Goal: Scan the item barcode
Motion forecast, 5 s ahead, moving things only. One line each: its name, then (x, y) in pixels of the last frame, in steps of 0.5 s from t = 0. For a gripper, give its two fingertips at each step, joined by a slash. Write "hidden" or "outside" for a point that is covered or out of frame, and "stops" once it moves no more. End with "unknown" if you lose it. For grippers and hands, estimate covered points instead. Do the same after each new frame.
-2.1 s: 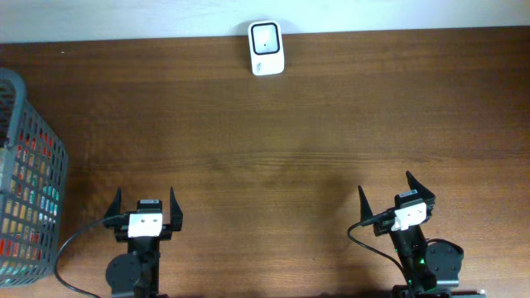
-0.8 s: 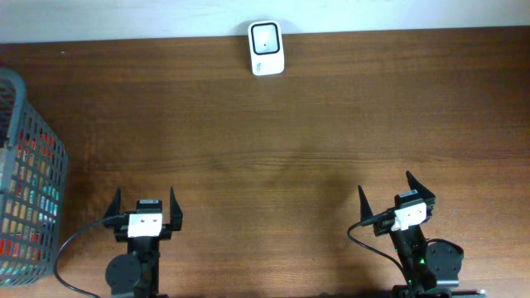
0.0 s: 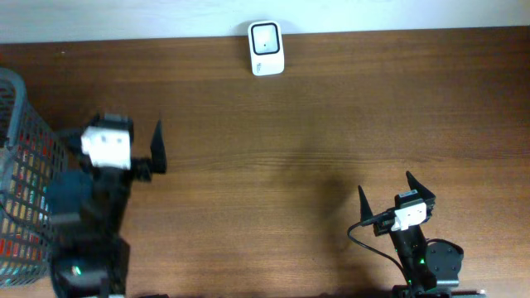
orange spaghetti packet: (23, 197) (23, 197) (23, 197) (23, 197) (23, 197) (23, 197) hidden (72, 84) (201, 126) (321, 165) (319, 165)
robot's left gripper: (102, 121)/(158, 127) (88, 43)/(141, 48) outside outside/(20, 167) (21, 184)/(36, 175) (8, 171)/(12, 167) outside (97, 41)/(101, 41) (283, 84)/(285, 85) (311, 144)/(318, 141) (220, 48)/(264, 50)

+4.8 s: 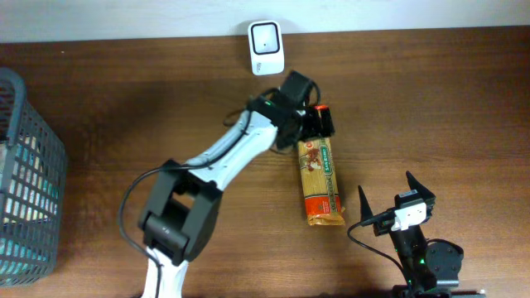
white and yellow pouch: (22, 180) (22, 180) (22, 180) (22, 180) (18, 177) (3, 149) (126, 134) (241, 139) (259, 174) stops
robot's left gripper: (299, 136)/(334, 128) (3, 83)/(55, 54) outside outside/(16, 196) (17, 204)/(18, 203) outside outside (223, 136)/(223, 136) (190, 104)/(228, 114) outside outside

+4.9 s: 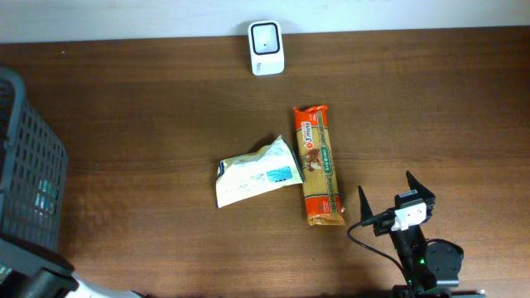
white tube with gold cap: hidden hidden hidden hidden (108, 91) (198, 140) (220, 152) stops
robot's left gripper: outside outside outside outside (48, 93)/(52, 91) (201, 151)/(211, 149) (158, 106)/(194, 99) outside outside/(13, 154) outside/(10, 168) outside/(2, 172)

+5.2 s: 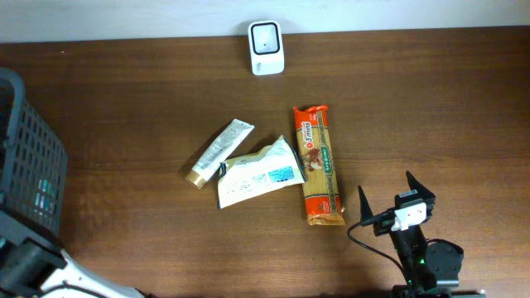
small teal tissue pack: hidden (35, 85) (174, 171) stops
small teal tissue pack: (47, 197) (47, 197) (47, 197) (47, 197) (47, 197) (40, 199) (30, 202) hidden hidden (176, 165) (179, 191)
robot's left gripper: outside (30, 99)/(36, 96) (149, 162)/(179, 153) outside/(48, 84) outside/(18, 169) (17, 204)/(49, 190) (20, 208)/(20, 208) outside outside (166, 146)/(166, 146) (154, 160)/(189, 154)

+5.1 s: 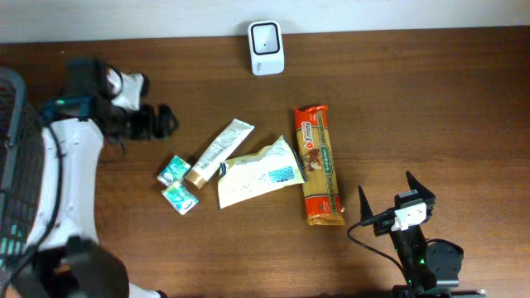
mint green soft packet: (17, 247) (17, 247) (17, 247) (17, 247) hidden (140, 108) (177, 144) (185, 148) stops
robot's left gripper: (141, 130)/(178, 126) outside outside (14, 257)/(31, 236) outside (146, 101)/(156, 100) (177, 149)/(210, 148) (44, 100)/(97, 91) (40, 107)/(93, 96) stops
robot's right gripper: (363, 186)/(406, 173) (363, 186)/(406, 173) (363, 186)/(406, 173) (363, 186)/(406, 173) (363, 186)/(406, 173) (363, 186)/(406, 173) (363, 186)/(406, 173) (363, 186)/(406, 173) (363, 186)/(406, 173) (356, 188)/(398, 170) (339, 136)/(369, 124)

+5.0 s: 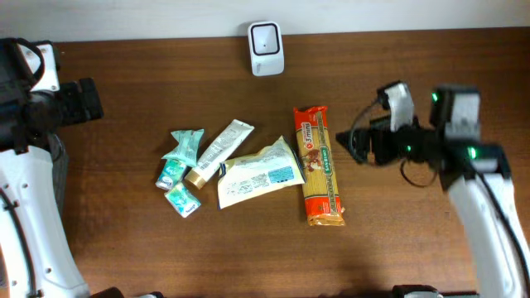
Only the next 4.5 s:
orange spaghetti packet: (318, 165) (325, 163) (330, 162) (331, 161) (331, 160) (326, 154) (320, 149) (335, 158) stops
white and yellow pouch: (260, 175) (260, 175) (260, 175) (261, 175) (260, 176) (255, 181) (251, 185) stops
robot's right gripper: (339, 136)/(369, 124) (268, 200)/(293, 189) (330, 186)/(360, 185) (326, 162)/(342, 150) (319, 175)/(340, 157) (332, 164)/(335, 161) (321, 154)/(322, 154) (338, 154)/(357, 158) (324, 172)/(349, 168) (329, 175)/(347, 171)

